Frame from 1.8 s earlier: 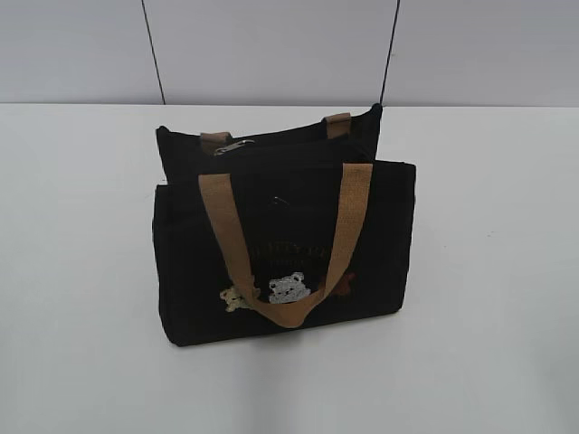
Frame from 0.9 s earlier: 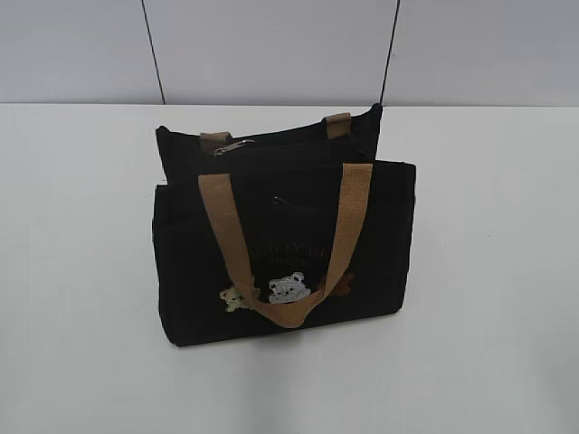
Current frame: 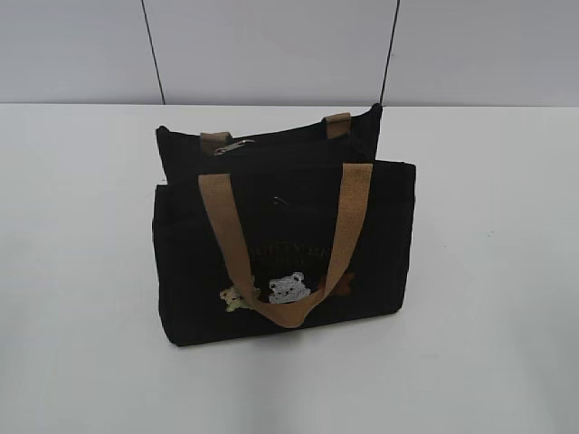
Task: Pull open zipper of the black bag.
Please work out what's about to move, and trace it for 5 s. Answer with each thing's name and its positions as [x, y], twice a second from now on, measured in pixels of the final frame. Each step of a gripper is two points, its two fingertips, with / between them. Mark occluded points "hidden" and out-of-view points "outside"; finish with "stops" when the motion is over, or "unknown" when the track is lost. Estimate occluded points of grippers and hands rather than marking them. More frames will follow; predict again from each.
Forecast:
robot's left gripper: outside outside [23, 93]/[45, 124] [122, 103]/[126, 135] [146, 115]/[149, 145] [177, 125]/[178, 155] [175, 137]/[176, 166] [180, 140]/[180, 163] [178, 145]/[178, 149] [179, 142]/[180, 146] [180, 141]/[180, 145]
robot's right gripper: outside outside outside [566, 21]/outside [393, 4]/[440, 14] outside/[324, 18] [234, 19]/[287, 45] [205, 53]/[258, 75] [209, 103]/[258, 114] [214, 133]/[261, 140] [212, 134]/[260, 146]

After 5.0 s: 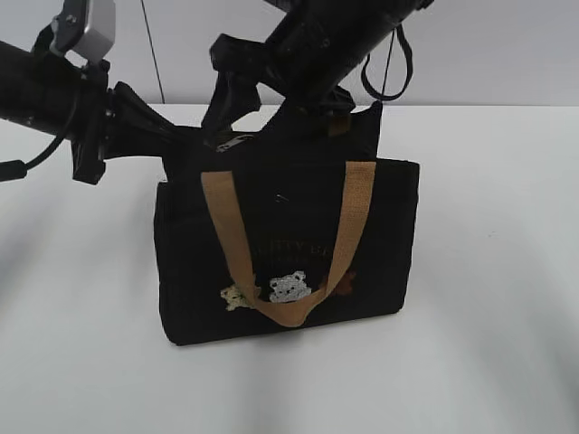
silver zipper pull: [233, 143] [230, 145] [231, 146] [279, 133] [320, 123] [345, 117] [361, 122] [363, 140] stops
robot's left gripper: [180, 141]/[180, 145] [179, 141]/[180, 145] [179, 141]/[179, 145] [179, 145]/[179, 148] [178, 146]/[178, 150] [178, 146]/[178, 150] [176, 137]/[178, 150] [83, 31]/[118, 51] outside outside outside
robot's right gripper: [212, 134]/[260, 146] [208, 140]/[247, 153] [223, 145]/[225, 146] [261, 122]/[261, 122] [333, 118]/[334, 118] [353, 108]/[354, 108] [340, 100]/[370, 89] [379, 44]/[432, 19] outside outside outside

